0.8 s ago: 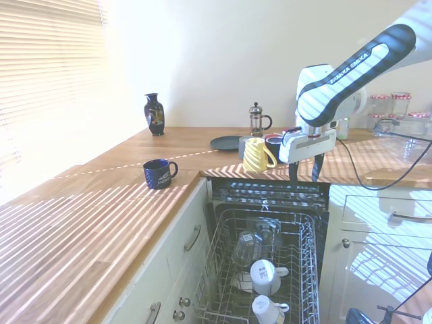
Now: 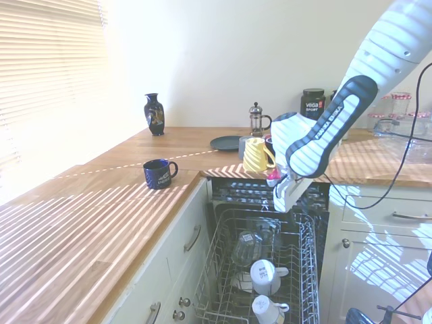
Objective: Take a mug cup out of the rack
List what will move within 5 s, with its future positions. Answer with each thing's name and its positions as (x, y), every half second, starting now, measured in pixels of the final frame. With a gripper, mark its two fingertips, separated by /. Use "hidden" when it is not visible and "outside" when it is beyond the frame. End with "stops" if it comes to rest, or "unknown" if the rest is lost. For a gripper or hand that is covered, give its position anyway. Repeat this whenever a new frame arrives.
large white mug: (267, 277) (267, 277) (267, 277) (267, 277) (267, 277) (266, 277) (265, 277) (265, 277) (264, 275) (256, 269) (256, 233)
gripper: (304, 213)/(293, 227) (294, 241)/(292, 260) (285, 252)/(289, 271) (283, 264)/(289, 283) (281, 268)/(287, 286) (277, 270)/(282, 288) (279, 270)/(282, 282) (280, 273)/(281, 277) (280, 271)/(281, 275) (274, 266)/(274, 266) (264, 246)/(264, 247)

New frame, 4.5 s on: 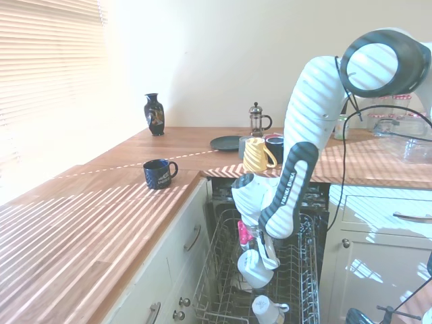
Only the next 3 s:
large white mug: (256, 269) (256, 233) (256, 198) (261, 168) (281, 161) (294, 158) (293, 156)
gripper: (274, 266)/(274, 266) (264, 246)/(264, 247) (262, 204)/(262, 204) (278, 170)/(278, 171) (299, 165)/(299, 165) (311, 166)/(310, 166) (308, 165)/(308, 165)

